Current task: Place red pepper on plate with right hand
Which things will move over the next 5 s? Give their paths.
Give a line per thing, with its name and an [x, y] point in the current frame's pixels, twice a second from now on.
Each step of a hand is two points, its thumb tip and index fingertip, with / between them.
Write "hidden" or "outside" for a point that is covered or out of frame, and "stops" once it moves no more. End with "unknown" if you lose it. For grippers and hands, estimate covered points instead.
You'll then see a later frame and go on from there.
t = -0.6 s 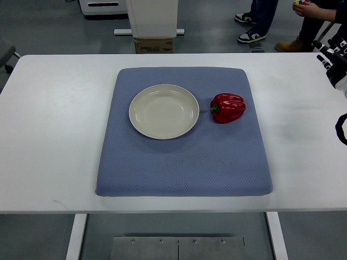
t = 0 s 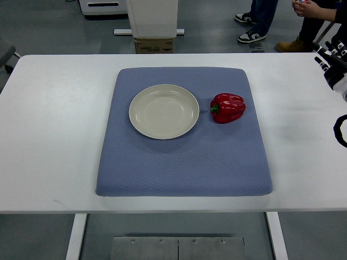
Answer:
red bell pepper: [228, 108] [228, 108] [228, 108] [228, 108] [228, 108] [228, 108] [229, 109] [228, 108] [223, 97] [206, 89] [174, 103]
five-fingered robot hand: [312, 44]/[335, 38] [309, 38]/[331, 32] [300, 34]/[321, 24] [270, 34]/[290, 5] [226, 82]/[221, 33] [220, 103]/[208, 59] [223, 115]/[210, 82] [225, 122]/[210, 99] [219, 112]/[205, 88] [202, 104]/[187, 80] [170, 118]/[155, 94]

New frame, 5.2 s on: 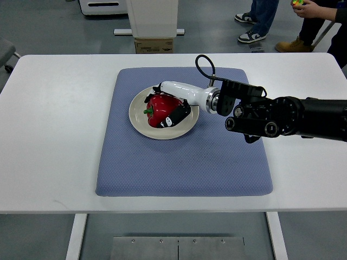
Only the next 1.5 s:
red bell pepper: [164, 110] [165, 115] [166, 119] [167, 122]
five-fingered robot hand: [159, 126]/[145, 102] [150, 116]/[144, 82] [140, 106]/[143, 63] [132, 97]/[142, 47]

